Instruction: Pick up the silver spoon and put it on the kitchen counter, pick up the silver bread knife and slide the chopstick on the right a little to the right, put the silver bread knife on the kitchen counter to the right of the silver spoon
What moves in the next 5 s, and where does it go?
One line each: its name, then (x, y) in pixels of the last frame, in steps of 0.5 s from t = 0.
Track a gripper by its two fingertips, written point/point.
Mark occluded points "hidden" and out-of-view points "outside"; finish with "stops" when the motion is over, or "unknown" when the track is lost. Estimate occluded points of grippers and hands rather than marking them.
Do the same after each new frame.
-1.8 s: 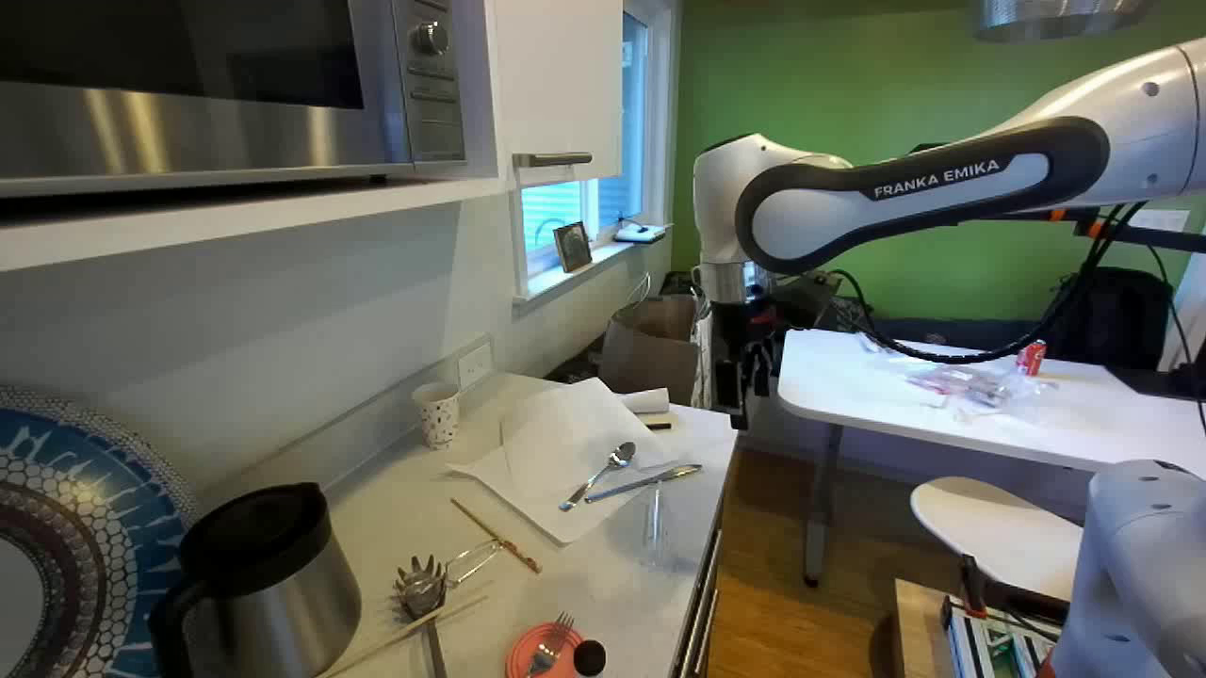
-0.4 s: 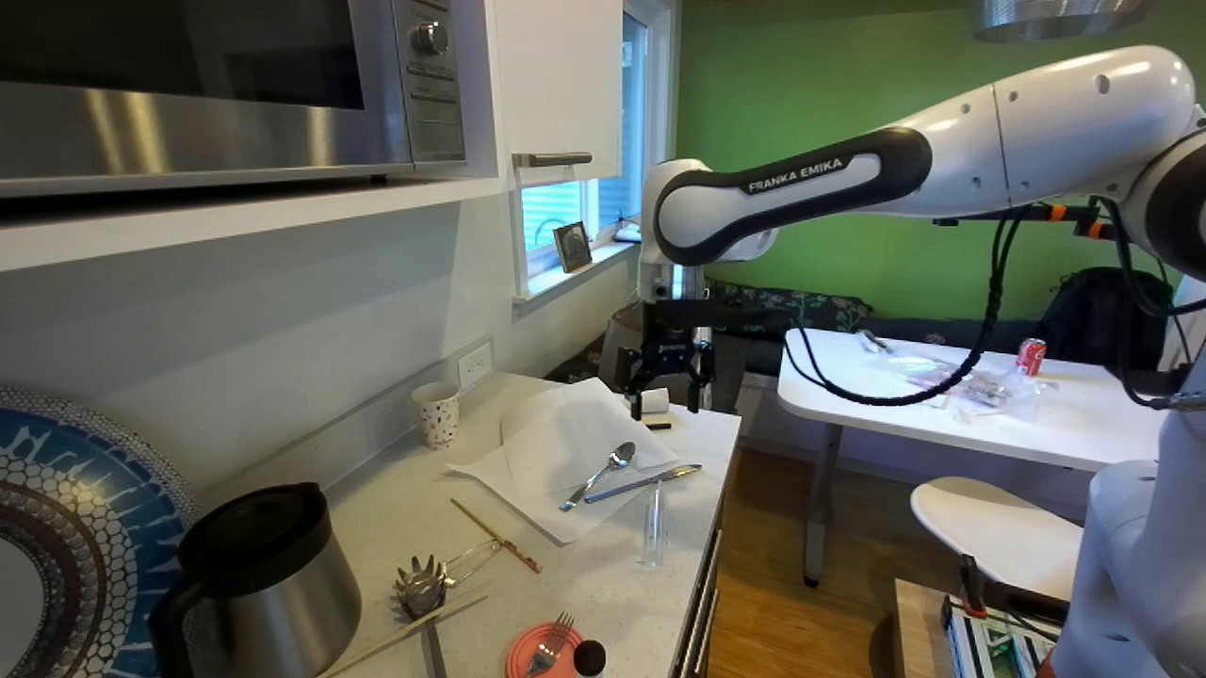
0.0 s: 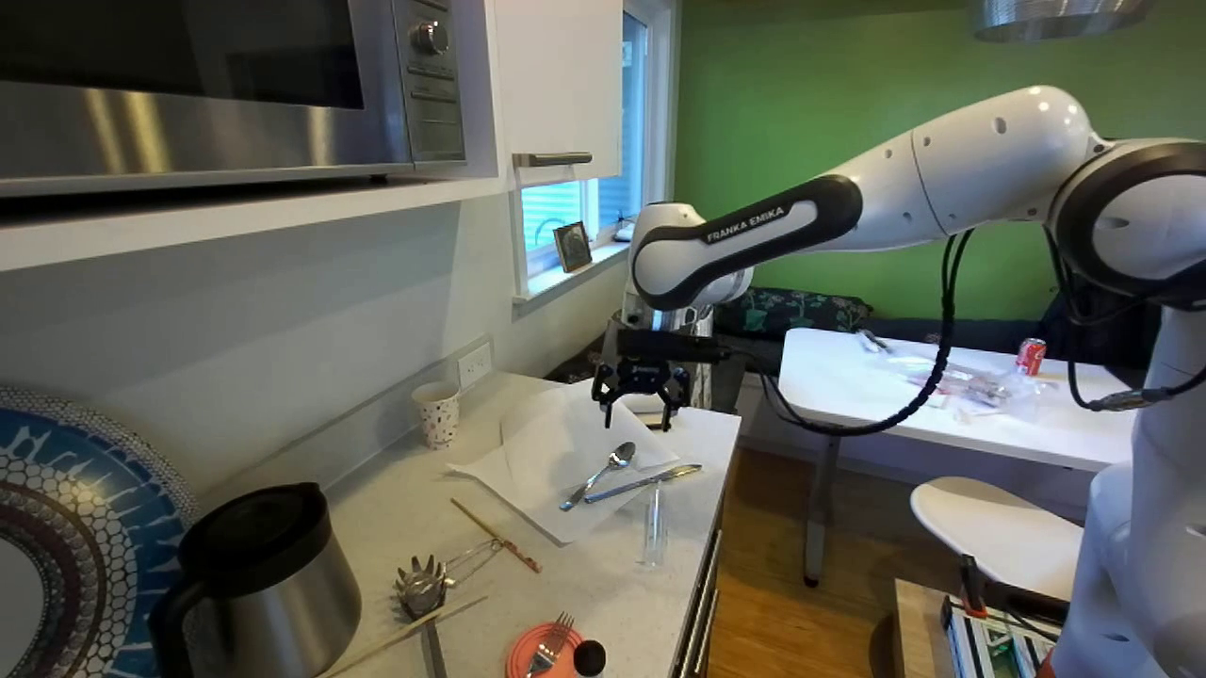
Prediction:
gripper: (663, 430)/(610, 427) (647, 458)/(598, 449) (644, 457)/(594, 447) (636, 465)/(588, 454) (619, 474)/(596, 468) (604, 470)/(604, 470) (609, 471)/(598, 468) (623, 475)/(586, 466) (613, 481)/(594, 476) (601, 477)/(597, 476) (584, 471)/(579, 470)

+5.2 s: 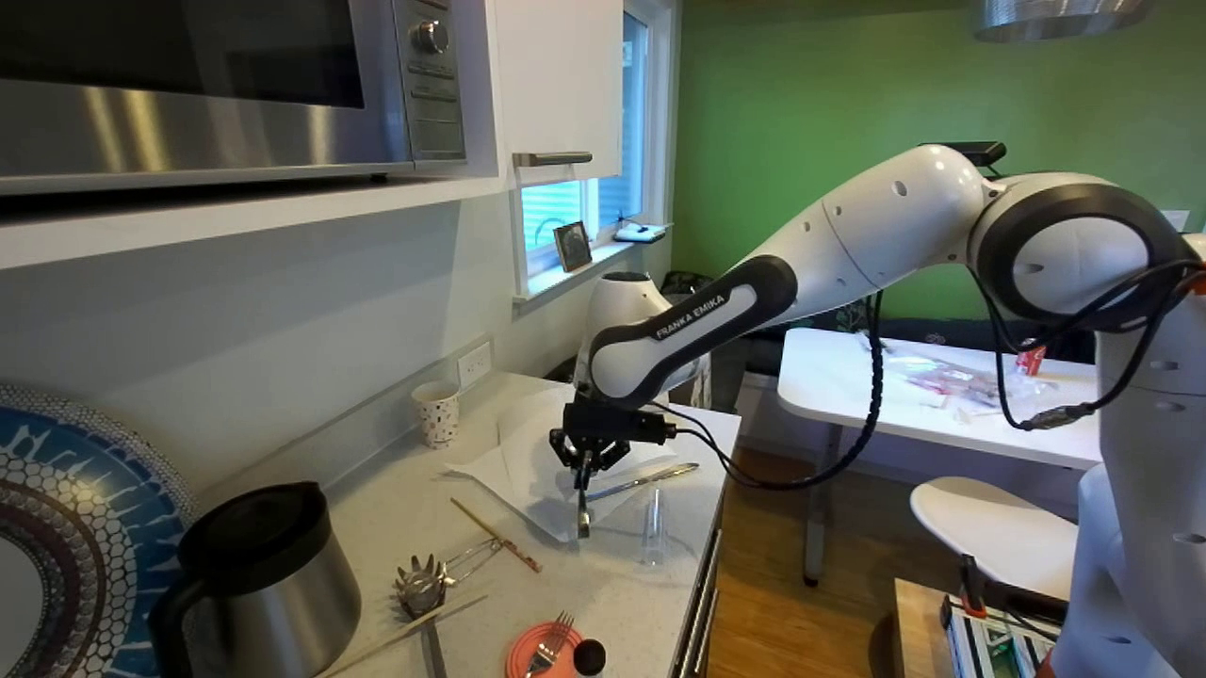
silver spoon: (582, 490) (596, 529) (596, 533) (571, 560) (551, 575) (542, 586) stops
gripper: (583, 488)/(578, 487) (593, 522)/(589, 522) (592, 525)/(587, 527) (569, 559)/(565, 562) (552, 577)/(549, 581) (541, 587)/(538, 591) (541, 578)/(528, 600) (545, 522)/(507, 559) (592, 463)/(545, 478) (650, 461)/(613, 488) (665, 438)/(638, 473)

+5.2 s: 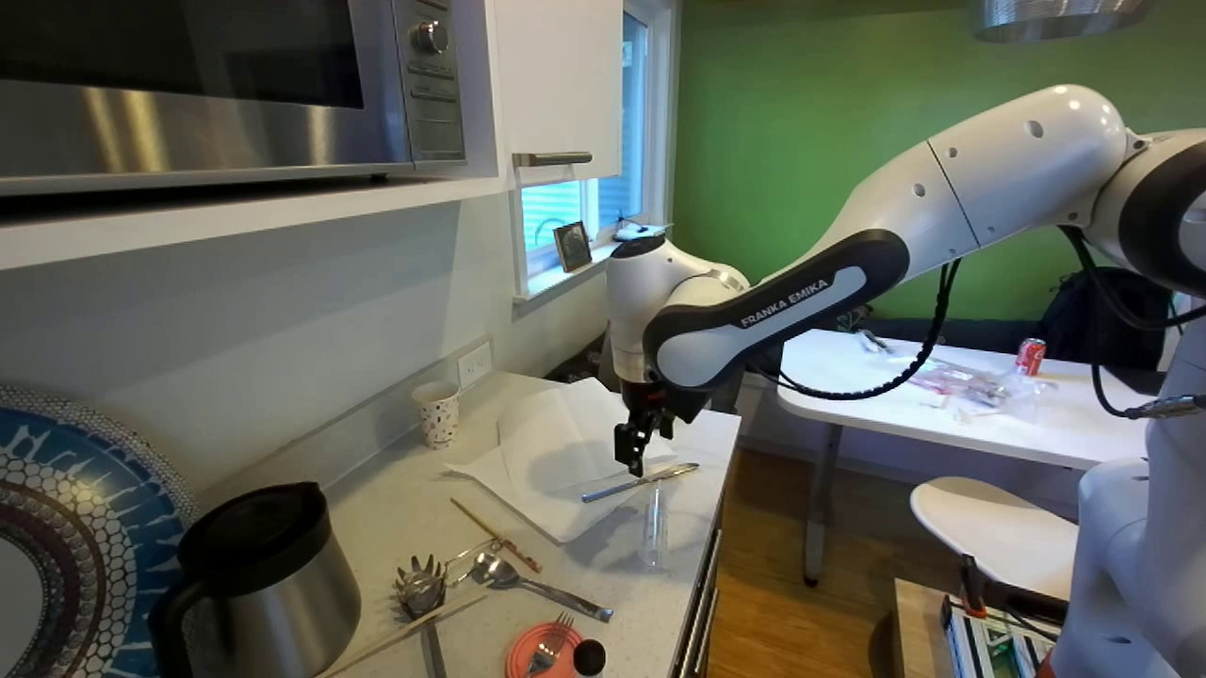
silver bread knife: (643, 482) (643, 482) (643, 482) (643, 482) (643, 482) (643, 482) (643, 482) (638, 477) (631, 471) (610, 476) (584, 499)
gripper: (665, 438)/(638, 473) (660, 430)/(647, 468) (649, 432)/(658, 468) (635, 445)/(651, 479) (629, 469)/(639, 488) (623, 474)/(632, 490) (621, 477)/(631, 492) (621, 483)/(624, 487) (614, 469)/(617, 473) (593, 473)/(595, 477) (564, 490)/(562, 494)

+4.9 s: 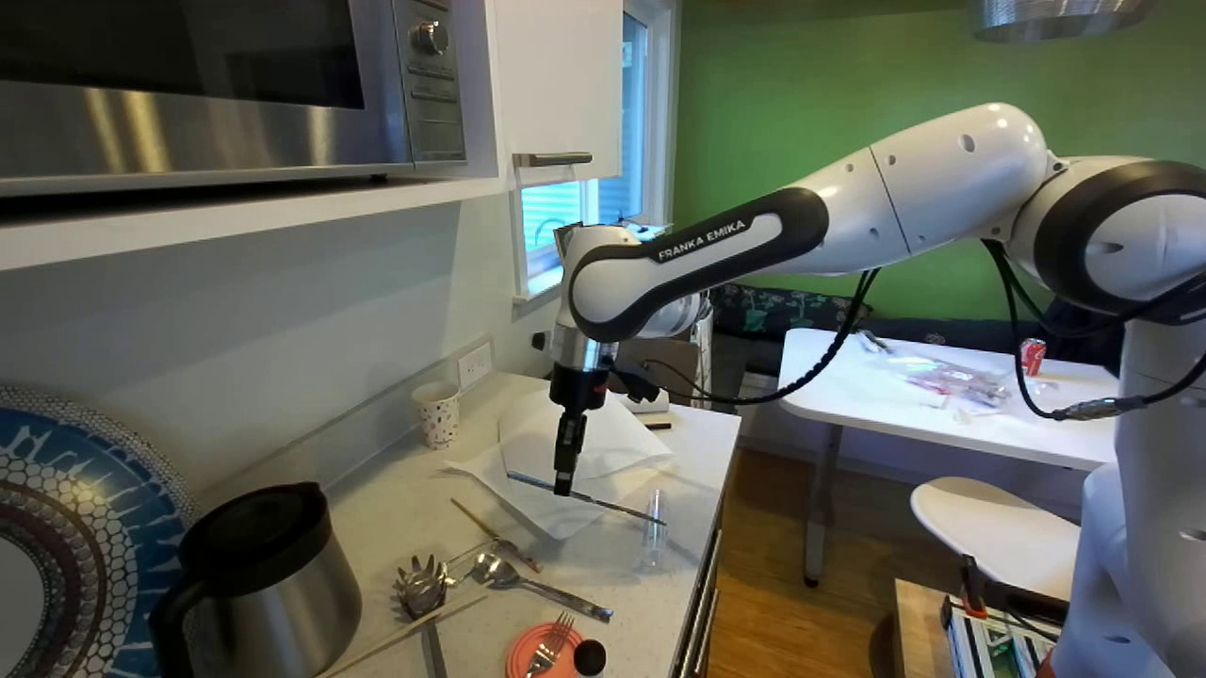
silver bread knife: (584, 499) (586, 501) (576, 524) (563, 555) (564, 563) (569, 562) (572, 561) (574, 560) (577, 559) (586, 546) (592, 541)
gripper: (564, 490)/(563, 494) (566, 492)/(565, 496) (562, 513)/(558, 516) (544, 544)/(540, 546) (549, 557)/(544, 559) (557, 558)/(552, 560) (563, 561)/(558, 564) (566, 565)/(561, 567) (566, 559)/(560, 561) (576, 546)/(571, 548) (580, 541)/(576, 544)

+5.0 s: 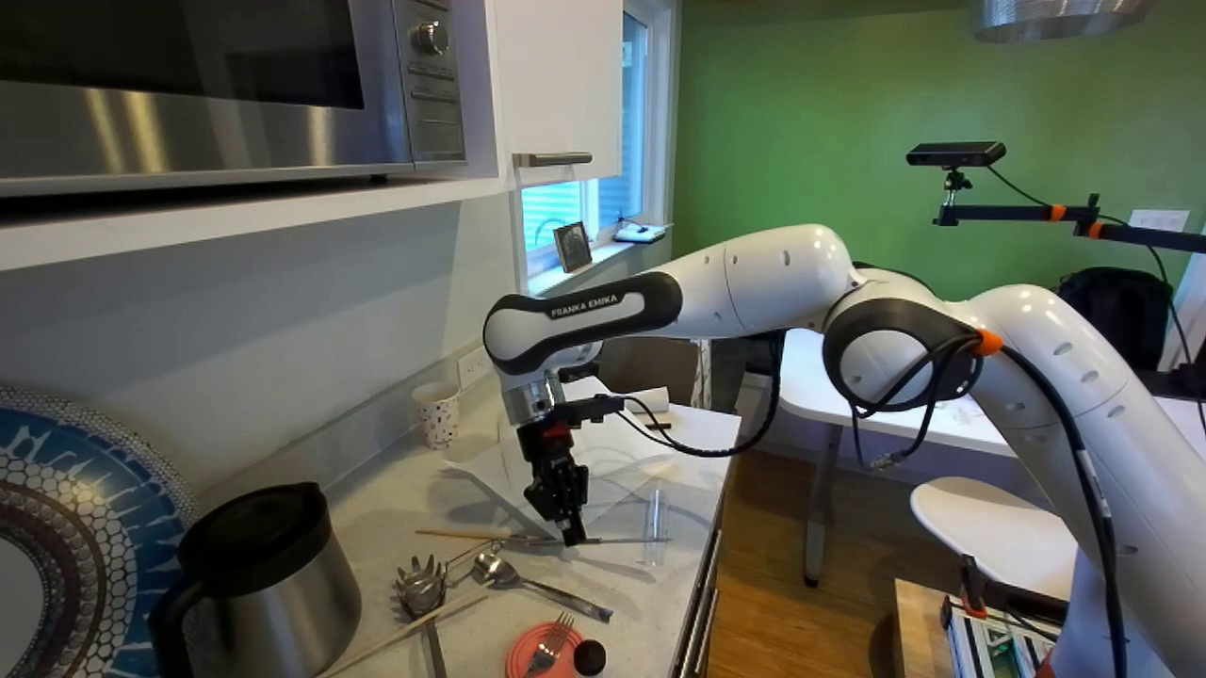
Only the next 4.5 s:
silver bread knife: (592, 541) (578, 549) (573, 557) (564, 563) (560, 570) stops
gripper: (580, 541)/(576, 544) (564, 549)/(561, 553) (555, 553)/(551, 557) (543, 555)/(540, 560) (539, 559)/(536, 564) (540, 558)/(534, 566) (542, 536)/(521, 563) (549, 478)/(524, 510) (568, 458)/(547, 501) (595, 453)/(572, 499)

